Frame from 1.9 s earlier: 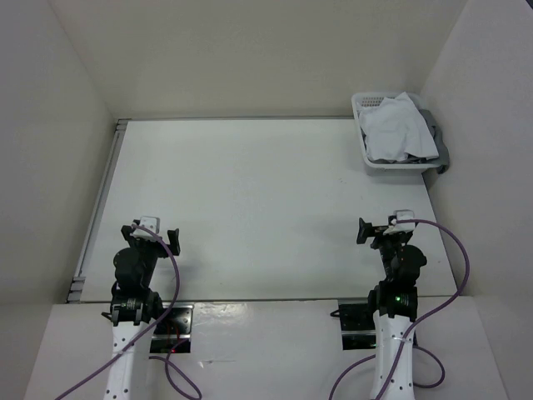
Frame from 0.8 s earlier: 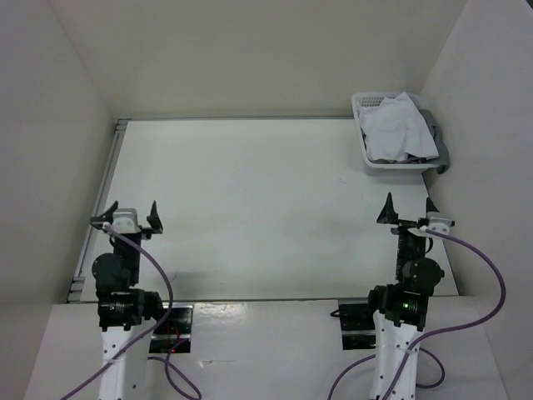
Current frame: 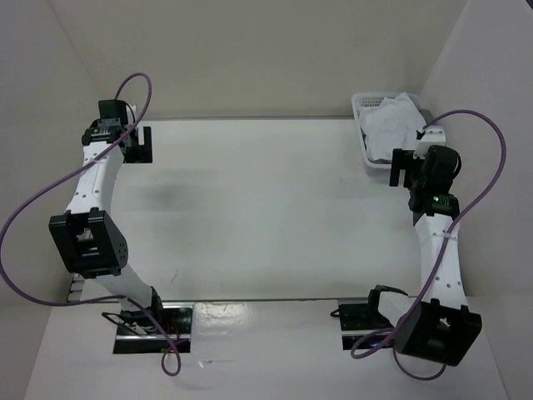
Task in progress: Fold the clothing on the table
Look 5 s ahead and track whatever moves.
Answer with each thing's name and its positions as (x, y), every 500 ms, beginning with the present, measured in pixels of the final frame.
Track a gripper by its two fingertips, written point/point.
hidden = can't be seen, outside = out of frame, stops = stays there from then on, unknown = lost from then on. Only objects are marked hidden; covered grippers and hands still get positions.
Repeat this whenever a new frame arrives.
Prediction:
white skirt: (397, 129) (397, 129) (397, 129) (397, 129) (397, 129) (397, 129) (397, 129) (380, 109) (333, 136) (275, 192) (264, 202)
robot's left gripper: (115, 160)/(145, 160) (115, 154)/(145, 155) (112, 150)/(143, 151) (113, 150)/(144, 154) (107, 152)/(139, 156) (121, 159)/(150, 163) (129, 161)/(156, 164) (128, 158)/(155, 160) (123, 156)/(152, 159) (136, 177)/(162, 182) (167, 183)/(187, 193)
robot's right gripper: (399, 170)/(432, 172) (394, 143)/(423, 146) (361, 131)/(388, 128) (388, 142)/(415, 142) (388, 150)/(415, 150) (386, 145)/(412, 145) (395, 150)/(396, 150) (396, 92)/(396, 92) (299, 118)/(323, 102) (294, 182)/(312, 168) (286, 180)/(301, 170)

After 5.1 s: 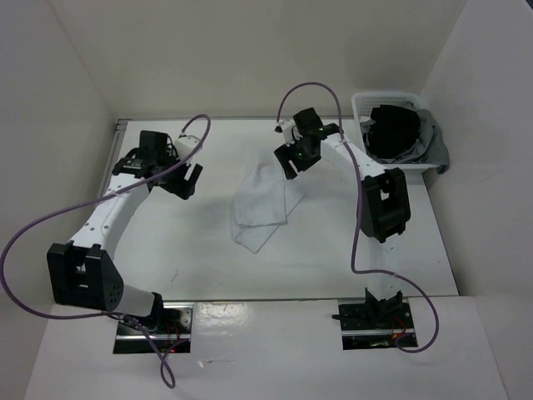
robot's left gripper: (174, 180)/(194, 192) (261, 197)/(270, 219) (264, 207)/(273, 228) (266, 209)/(275, 230) (271, 215)/(275, 223) (272, 211)/(278, 224) (272, 209)/(278, 226) (270, 213)/(276, 229) (270, 213)/(275, 229) (273, 210)/(277, 225) (274, 210)/(277, 225)
robot's right gripper: (288, 177)/(303, 167) (351, 166)/(372, 164) (352, 171)/(373, 169) stops

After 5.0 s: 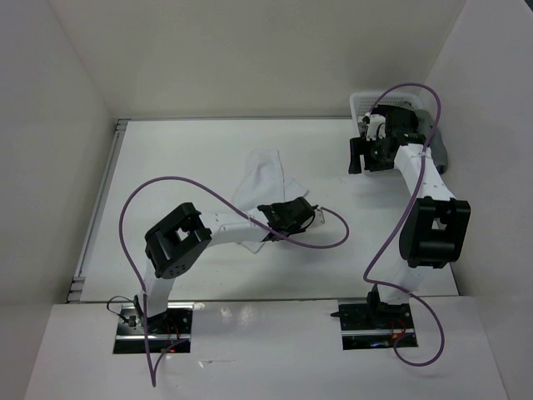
white skirt: (264, 202) (264, 202) (264, 202) (264, 202) (264, 202) (261, 199) (254, 198) (243, 197) (235, 196) stops
robot's left gripper: (274, 210)/(277, 225) (273, 212)/(276, 224) (273, 215)/(276, 223) (274, 218)/(275, 221) (269, 199)/(269, 199) (241, 176)/(241, 176) (206, 178)/(206, 178) (177, 185)/(177, 185) (143, 192)/(169, 192) (86, 202)/(113, 190) (83, 207)/(112, 196)
robot's right gripper: (350, 171)/(370, 169) (350, 171)/(370, 169) (350, 171)/(370, 169) (350, 171)/(370, 169) (349, 169)/(369, 166) (342, 164)/(360, 161) (328, 167)/(345, 163) (322, 171)/(339, 167) (309, 175)/(327, 168) (242, 178)/(257, 163) (228, 189)/(241, 172)

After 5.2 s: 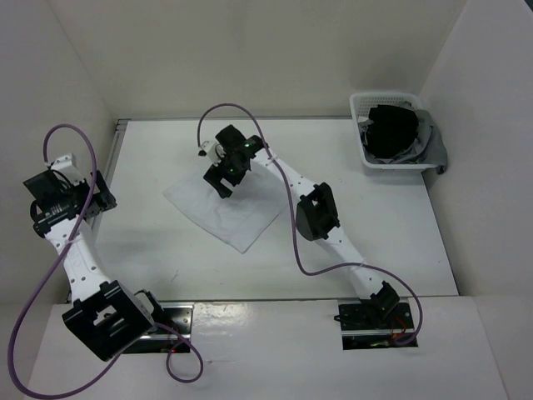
white skirt: (232, 196) (233, 198) (235, 199) (239, 201) (266, 200) (283, 202) (286, 207) stops
robot's left gripper: (84, 209)/(113, 198) (83, 209)/(112, 198) (84, 209)/(113, 198) (84, 209)/(113, 198) (84, 209)/(113, 198) (86, 208)/(115, 198) (144, 183)/(168, 184) (217, 183)/(229, 185) (221, 179)/(231, 179) (226, 178)/(235, 178) (225, 174)/(234, 175)
robot's right gripper: (222, 197)/(234, 179) (224, 202)/(235, 184) (225, 198)/(242, 183) (230, 194)/(250, 185) (264, 188)/(286, 184) (272, 199)/(294, 194) (262, 164)/(285, 157) (313, 168)/(338, 162) (316, 169)/(339, 160) (315, 169)/(339, 161) (313, 171)/(336, 163)

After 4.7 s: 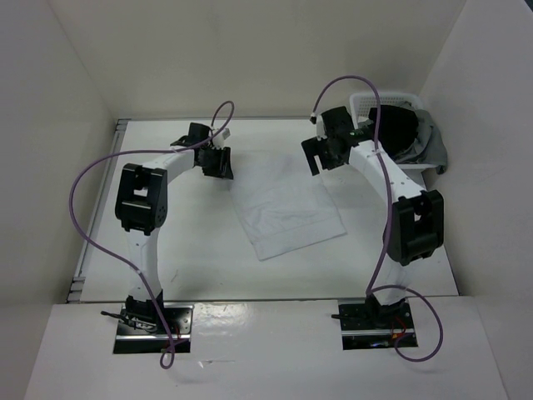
white skirt: (286, 207) (286, 207) (286, 207) (286, 207) (287, 208) (287, 209) (287, 209) (287, 209) (287, 209) (284, 208) (266, 208)
robot's left gripper: (224, 177)/(233, 178) (226, 173)/(234, 174) (230, 175)/(230, 175) (229, 175)/(229, 175) (232, 183)/(232, 183) (232, 183)/(233, 183) (231, 183)/(232, 183) (231, 183)/(232, 183) (231, 183)/(232, 183) (227, 175)/(228, 175) (239, 156)/(239, 156)
robot's right gripper: (314, 171)/(337, 163) (312, 170)/(335, 162) (311, 170)/(333, 162) (303, 150)/(321, 144) (299, 148)/(314, 144) (299, 157)/(312, 154) (297, 156)/(309, 152) (294, 156)/(304, 153) (293, 156)/(298, 154) (297, 155)/(297, 155) (311, 174)/(311, 174)

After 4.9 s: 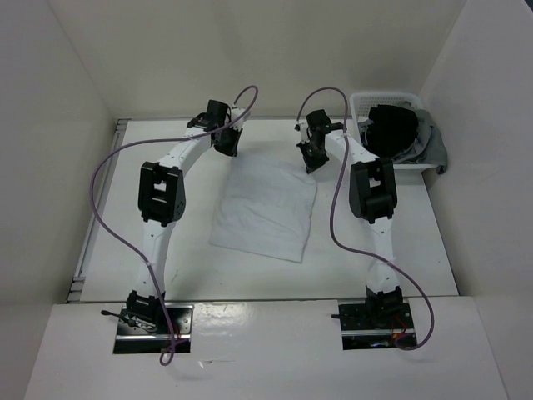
white skirt: (265, 208) (275, 208) (273, 202) (271, 194) (269, 195) (265, 197) stops
robot's left gripper: (236, 155)/(237, 155) (235, 166)/(235, 167) (225, 165)/(225, 165) (223, 147)/(224, 147) (221, 148)/(221, 148) (218, 159)/(218, 159) (219, 163)/(219, 163) (218, 167)/(219, 167) (219, 170)/(219, 170) (221, 176)/(221, 176) (222, 178)/(222, 178)
robot's right gripper: (309, 172)/(309, 172) (316, 162)/(316, 162) (308, 153)/(308, 153) (310, 149)/(310, 149) (313, 145)/(313, 145) (309, 153)/(323, 148) (302, 152)/(314, 148) (291, 143)/(301, 140) (287, 151)/(295, 149) stops

